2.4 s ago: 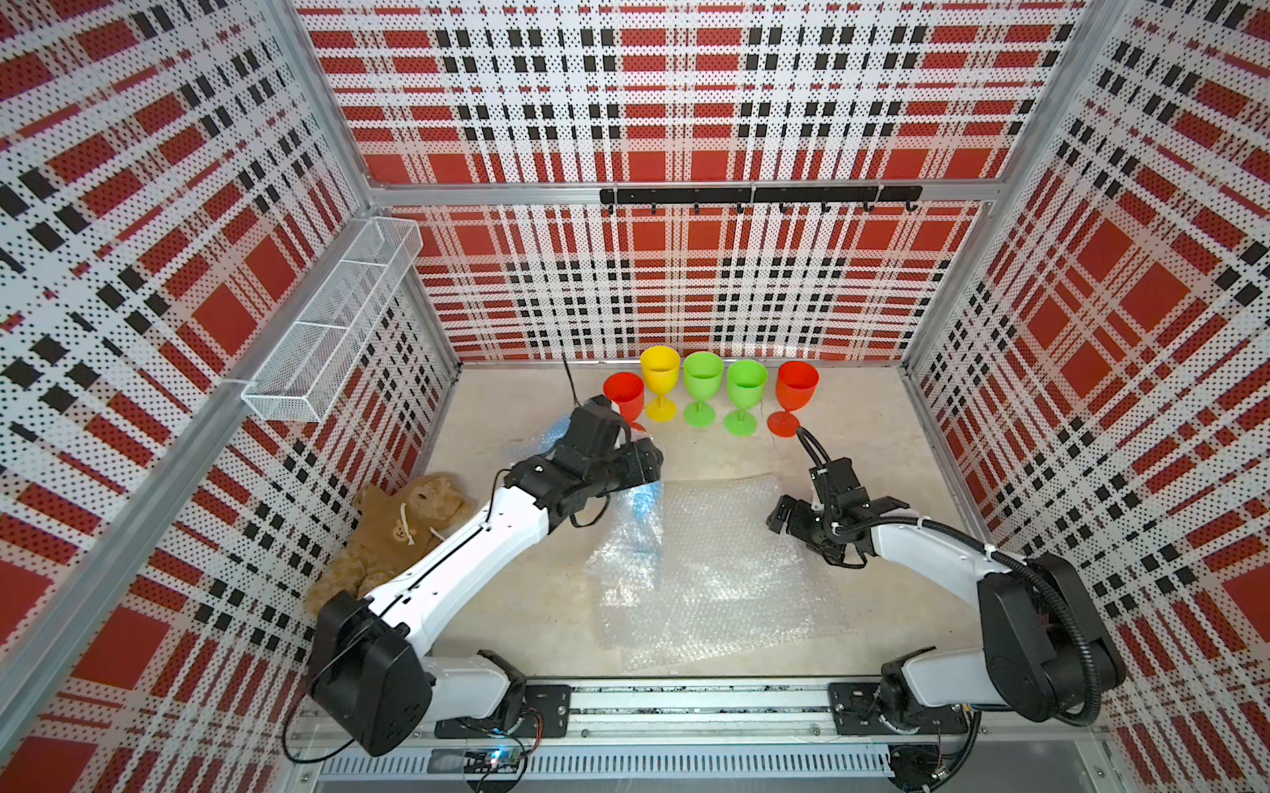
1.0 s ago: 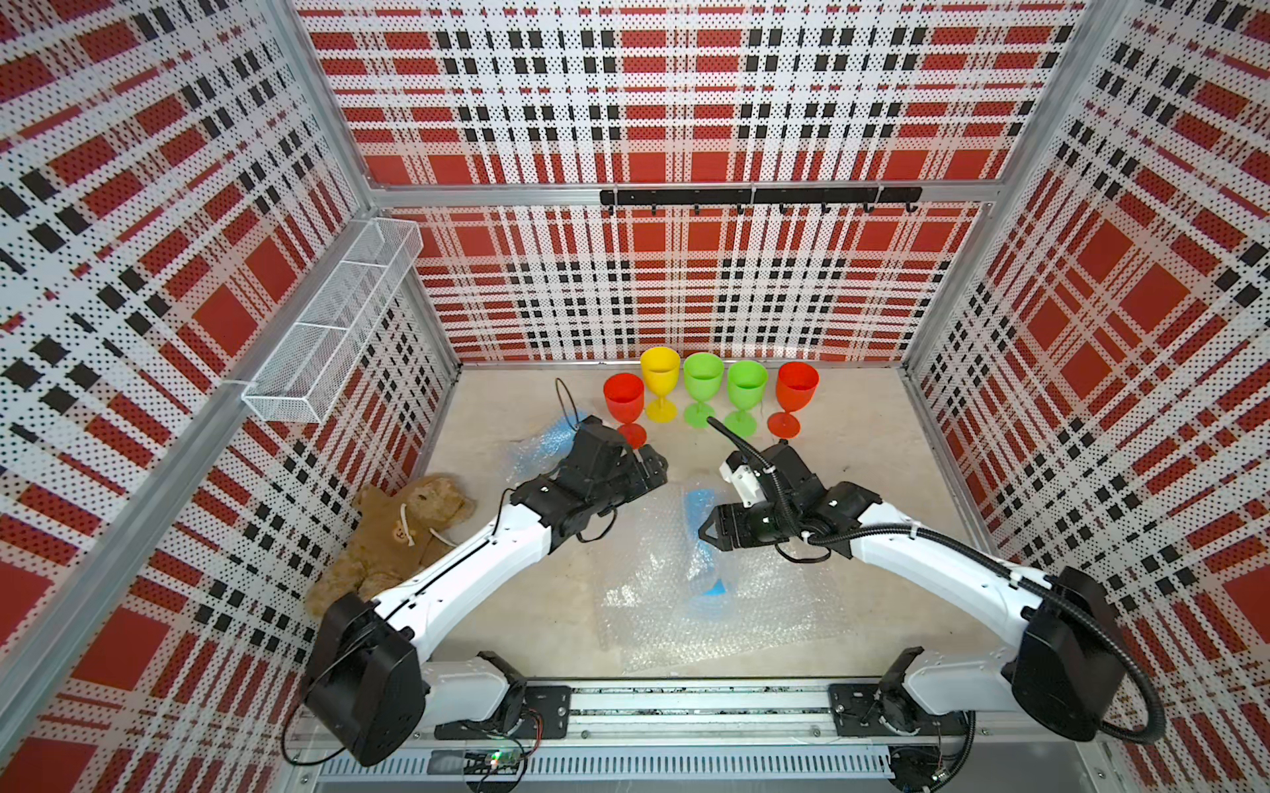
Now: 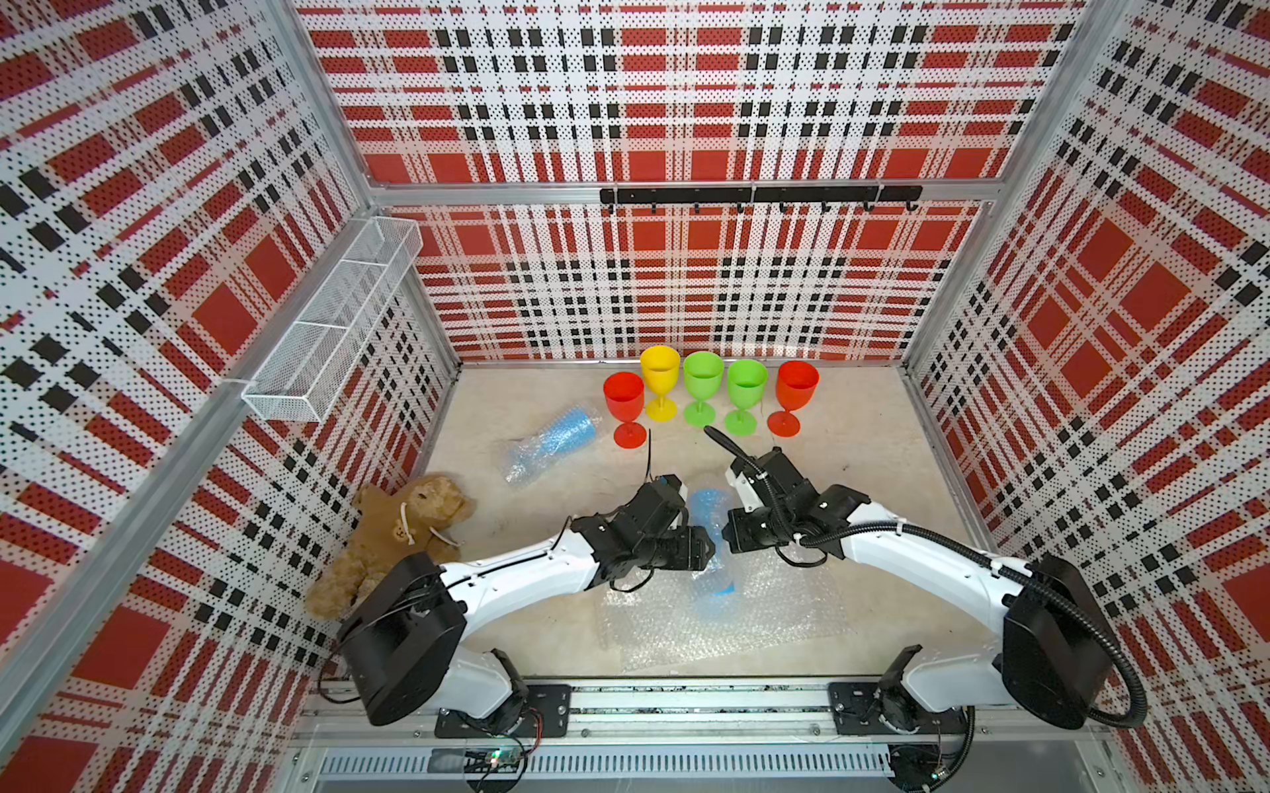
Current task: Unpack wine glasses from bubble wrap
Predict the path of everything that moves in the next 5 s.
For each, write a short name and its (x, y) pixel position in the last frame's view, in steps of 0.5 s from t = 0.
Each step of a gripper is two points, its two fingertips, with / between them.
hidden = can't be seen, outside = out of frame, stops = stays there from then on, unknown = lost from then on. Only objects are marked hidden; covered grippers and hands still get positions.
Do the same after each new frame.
robot's left gripper: (682, 551)/(715, 551) (706, 554)/(708, 554) (701, 546)/(703, 546) (688, 547)/(689, 547) (674, 553)/(676, 553) (641, 538)/(671, 532) (630, 504)/(655, 500) (690, 534)/(708, 535) (657, 565)/(678, 564) (649, 512)/(678, 513) (603, 492)/(635, 495)
robot's right gripper: (723, 536)/(725, 536) (723, 535)/(725, 534) (739, 523)/(740, 523) (741, 526)/(742, 525) (761, 529)/(763, 529) (763, 520)/(765, 520) (767, 508)/(791, 505) (747, 511)/(748, 511) (762, 535)/(765, 534) (737, 494)/(774, 485) (693, 526)/(737, 509)

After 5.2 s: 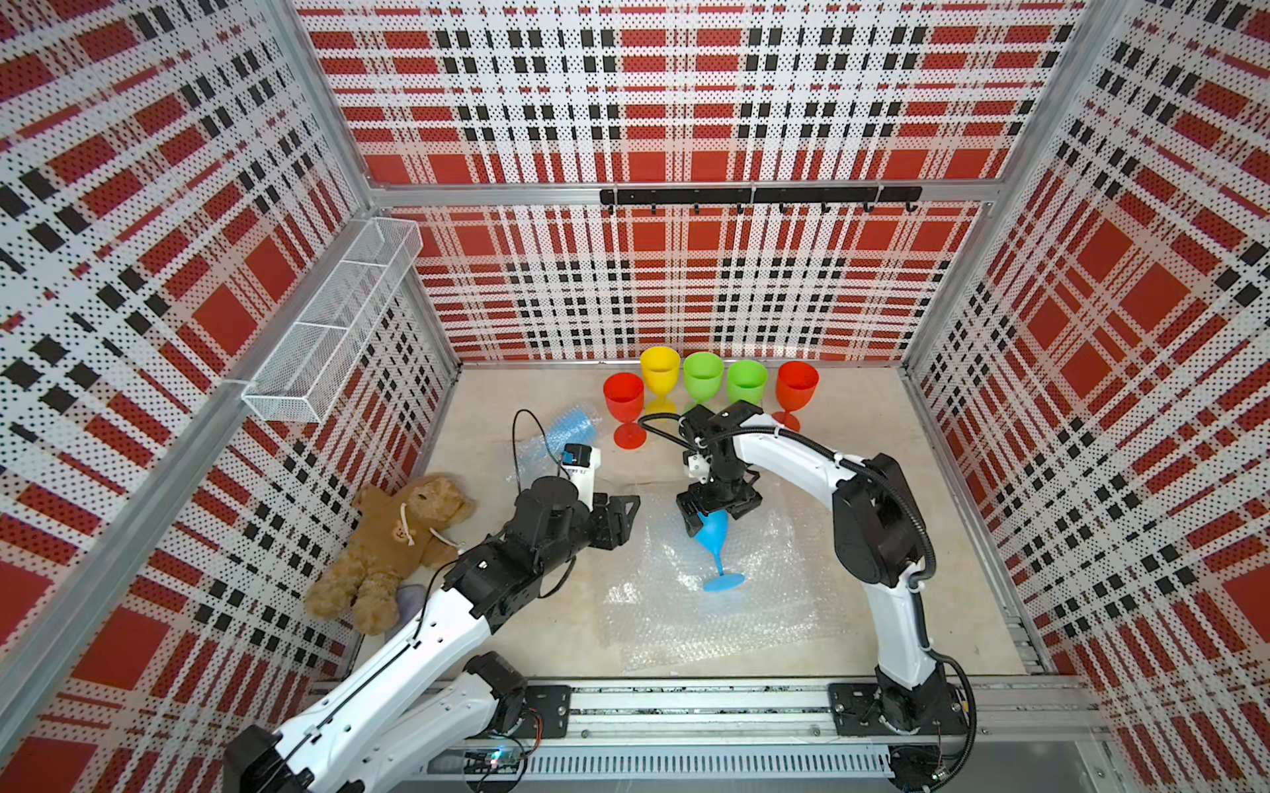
blue wine glass: (710, 537) (710, 537) (706, 478) (696, 440) (681, 419) (668, 411) stops
robot's left gripper: (607, 497)/(639, 500) (608, 498)/(640, 502) (604, 497)/(636, 499) (599, 495)/(631, 497) (598, 497)/(631, 497) (597, 496)/(629, 497) (595, 496)/(628, 496) (594, 496)/(626, 496) (587, 493)/(619, 492) (520, 456)/(559, 425) (517, 438)/(551, 406)
robot's right gripper: (690, 534)/(733, 518) (682, 525)/(720, 513) (681, 482)/(716, 471) (682, 431)/(711, 409) (667, 416)/(692, 396) (651, 406)/(675, 386) (649, 411)/(672, 391) (644, 415)/(677, 387) (655, 394)/(691, 363) (748, 373)/(795, 356) (766, 430)/(803, 432)

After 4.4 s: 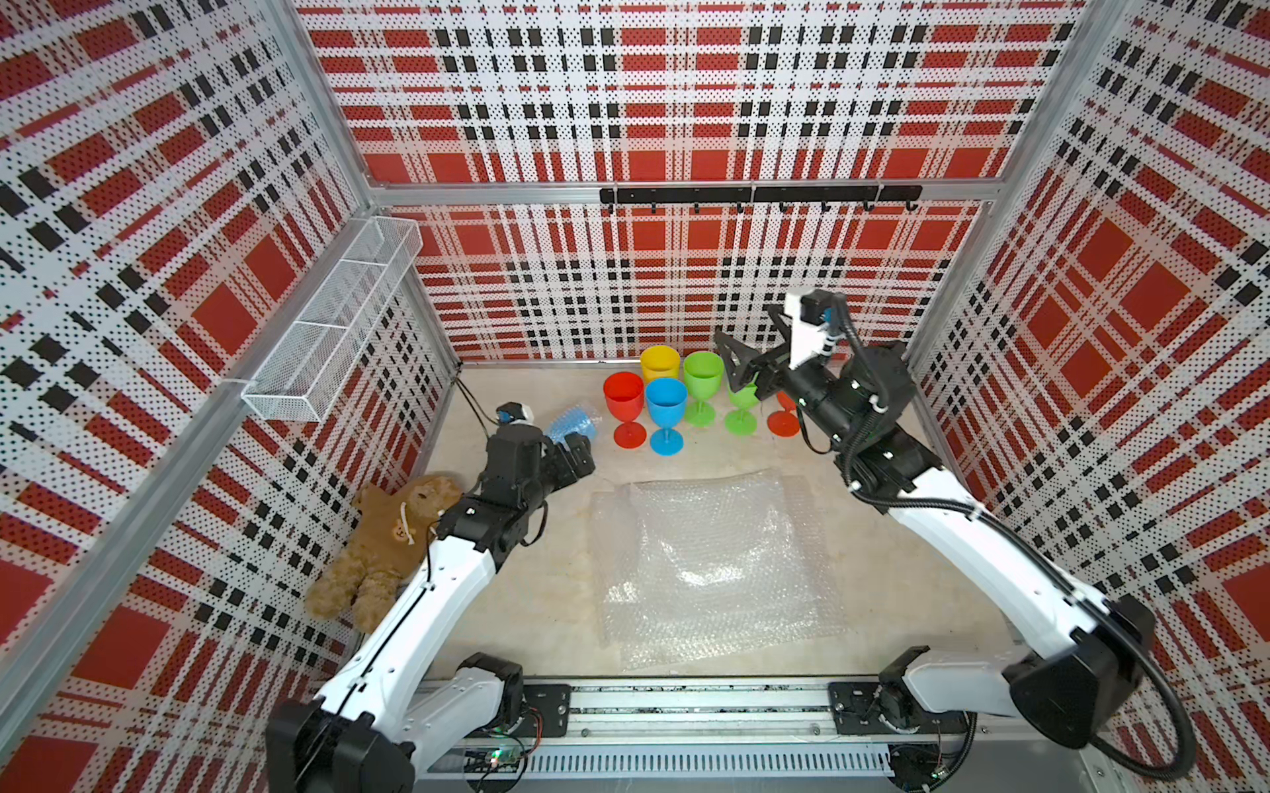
blue wine glass: (554, 440) (554, 440) (554, 442) (565, 455) (571, 471) hidden (563, 448) (575, 448) (563, 459) (542, 429) (569, 423)
clear bubble wrap sheet: (550, 444) (550, 444) (551, 446) (563, 457) (569, 475) hidden (562, 450) (573, 452) (561, 463) (541, 432) (569, 425)
robot's left gripper: (541, 463)/(586, 442) (522, 456)/(555, 422) (527, 420)/(559, 394) (555, 438)/(589, 418) (564, 454)/(609, 446) (554, 413)/(599, 428) (562, 433)/(599, 446) (571, 433)/(603, 444) (545, 454)/(585, 460) (535, 460)/(566, 459) (551, 407)/(584, 400)
robot's right gripper: (716, 337)/(767, 312) (766, 414)/(805, 417) (759, 441)/(793, 442) (746, 453)/(779, 447) (745, 455)/(778, 448) (742, 459)/(774, 451) (742, 460)/(774, 451) (741, 460)/(774, 451) (743, 453)/(776, 446) (745, 450)/(779, 444) (739, 459)/(773, 455)

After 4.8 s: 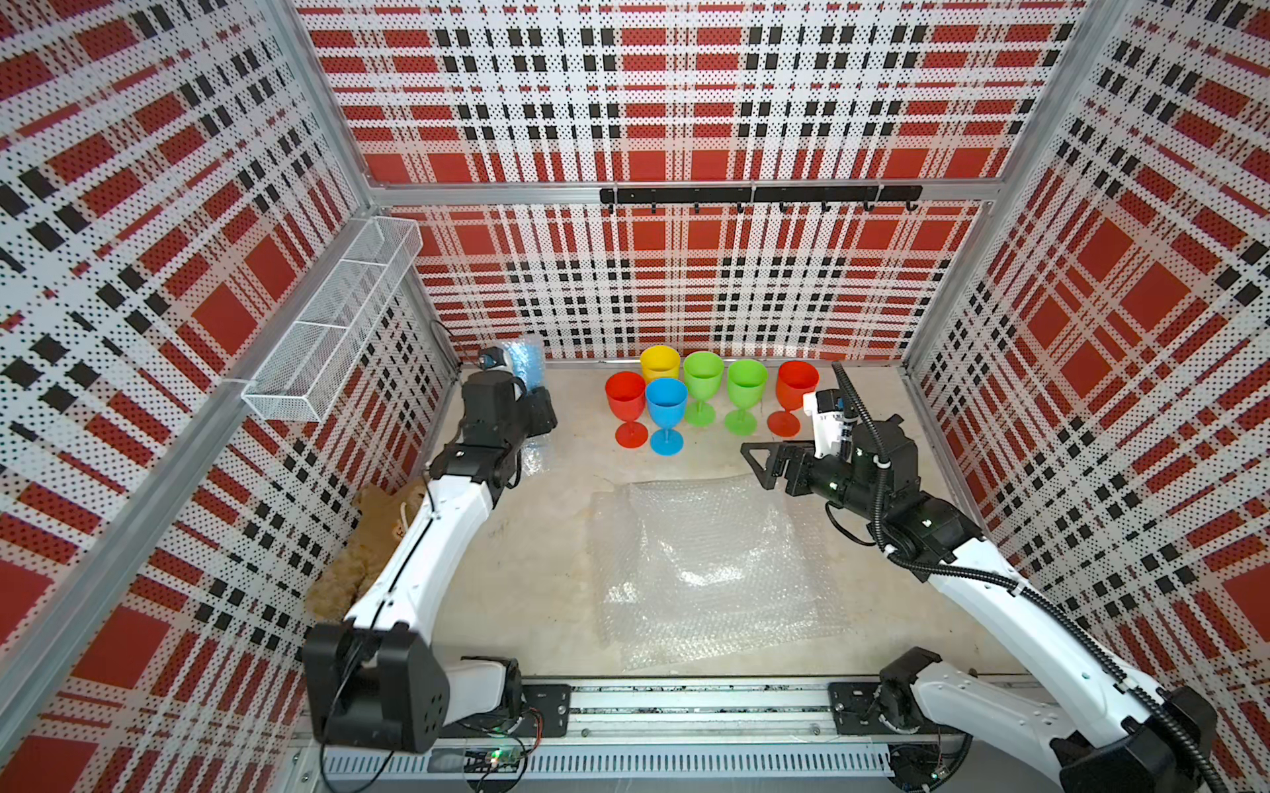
blue wine glass: (528, 402) (650, 467) (698, 506) (706, 506) (713, 513) (725, 517) (721, 542) stops
clear bubble wrap sheet: (528, 404) (650, 468) (698, 507) (706, 507) (712, 513) (724, 517) (721, 542) (717, 546) stops
robot's left gripper: (518, 405)/(551, 396) (662, 474)/(681, 478) (718, 504)/(726, 512) (724, 512)/(731, 517) (719, 522)/(731, 526) (678, 520)/(709, 523) (676, 544)/(706, 548) (685, 563)/(712, 566) (704, 566)/(705, 566) (695, 566)/(697, 566) (676, 568)/(678, 568)
robot's right gripper: (744, 448)/(781, 446) (729, 494)/(750, 486) (743, 525)/(752, 508) (736, 531)/(739, 518) (734, 531)/(734, 530) (736, 529)/(737, 528) (729, 551)/(731, 551) (720, 550)/(721, 549) (721, 554)/(723, 554) (726, 553)/(728, 553) (750, 546)/(751, 546)

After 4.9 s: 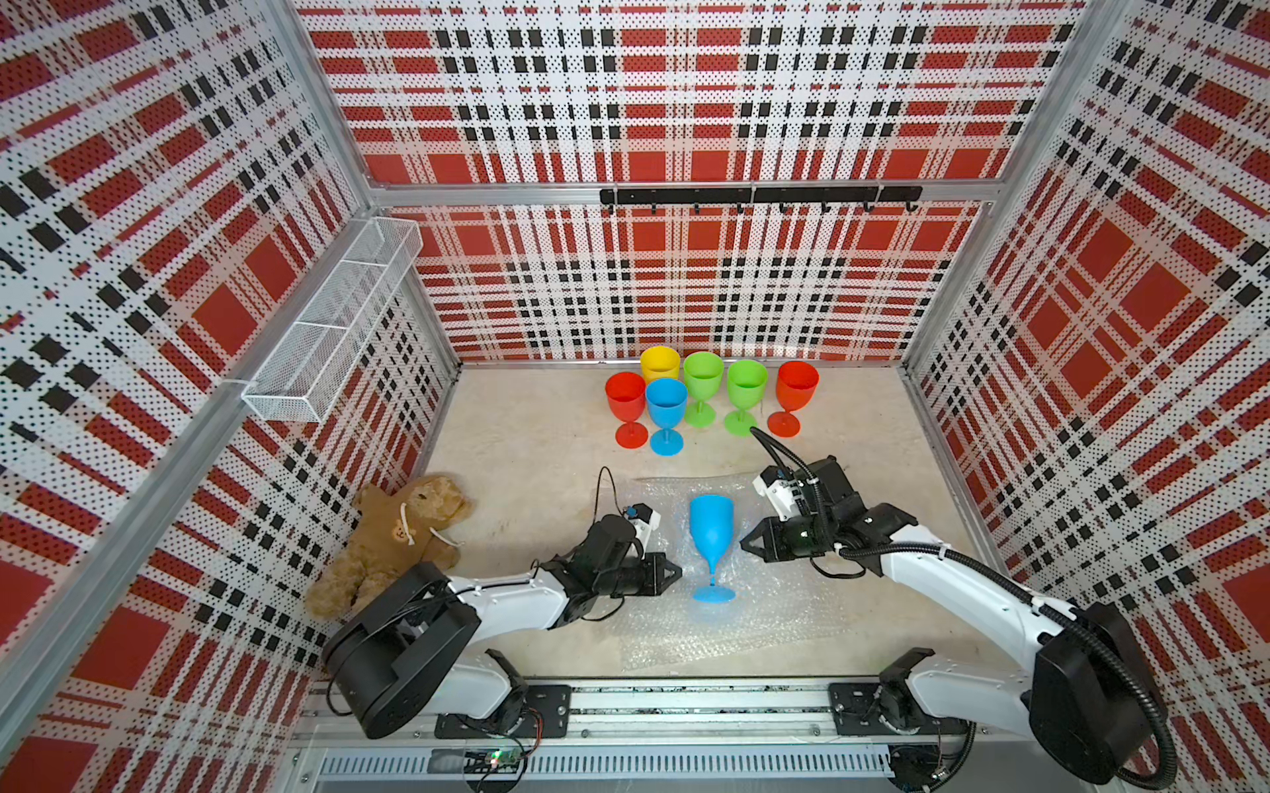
blue wine glass: (712, 545) (710, 542) (707, 541) (705, 540) (706, 538) (709, 536) (710, 535) (711, 528) (712, 513) (723, 459) (724, 431)
robot's left gripper: (679, 573)/(680, 573) (659, 556)/(678, 554) (653, 503)/(679, 503) (675, 550)/(698, 551) (649, 561)/(678, 560) (624, 495)/(662, 497) (607, 496)/(646, 501) stops
robot's right gripper: (743, 545)/(745, 545) (758, 547)/(760, 546) (761, 545)/(762, 545) (762, 543)/(766, 543) (771, 550)/(787, 551) (766, 493)/(799, 489) (687, 523)/(732, 503) (686, 532)/(723, 513) (686, 498)/(720, 484) (702, 438)/(733, 417) (715, 422)/(743, 401)

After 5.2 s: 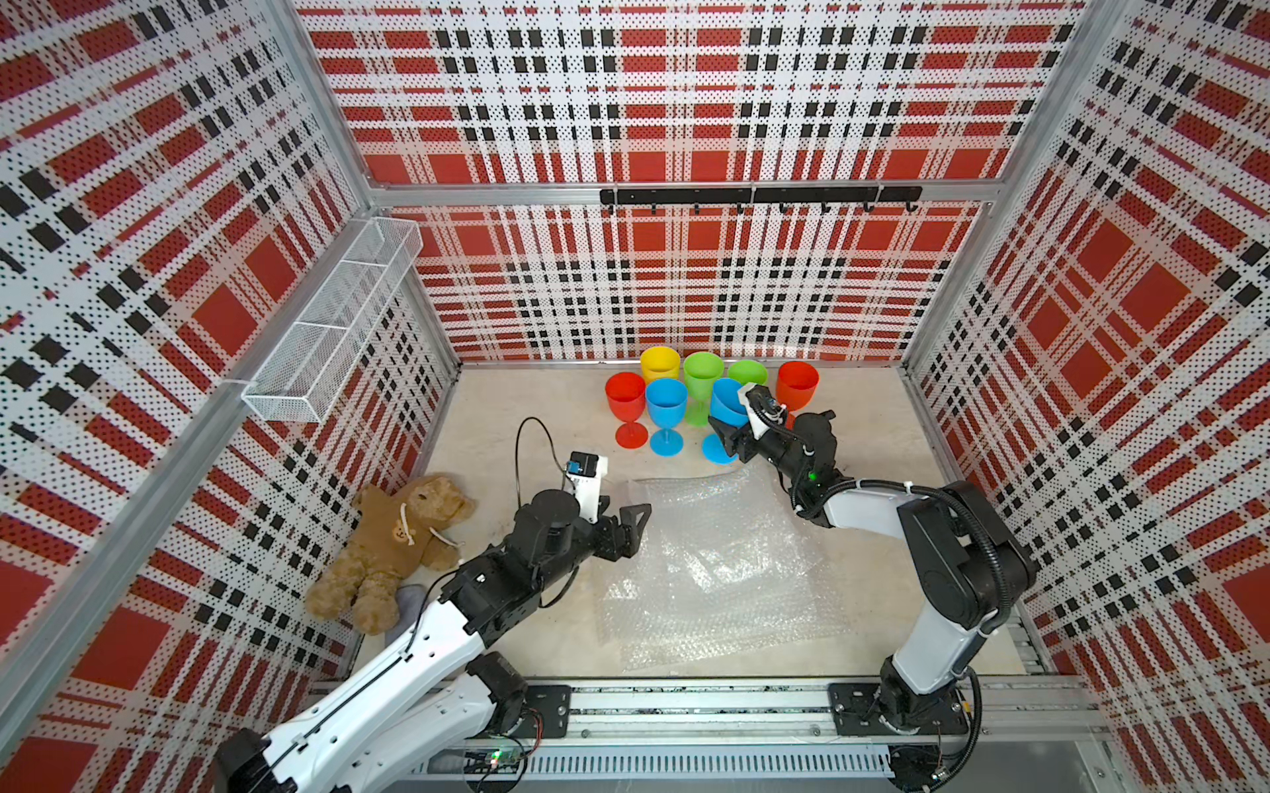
robot's left gripper: (610, 500)/(650, 509) (614, 502)/(654, 512) (617, 503)/(656, 515) (618, 504)/(658, 516) (618, 505)/(658, 516) (615, 503)/(658, 516) (581, 467)/(634, 474) (478, 485)/(533, 472) (472, 493)/(521, 477) (472, 470)/(522, 452) (471, 471)/(520, 453)
robot's right gripper: (709, 418)/(736, 397) (700, 417)/(725, 395) (698, 417)/(722, 396) (696, 413)/(728, 387) (696, 414)/(729, 387) (702, 401)/(737, 372) (754, 364)/(803, 331) (814, 459)/(870, 455) (829, 475)/(880, 476) (824, 458)/(874, 458) (824, 459)/(873, 459)

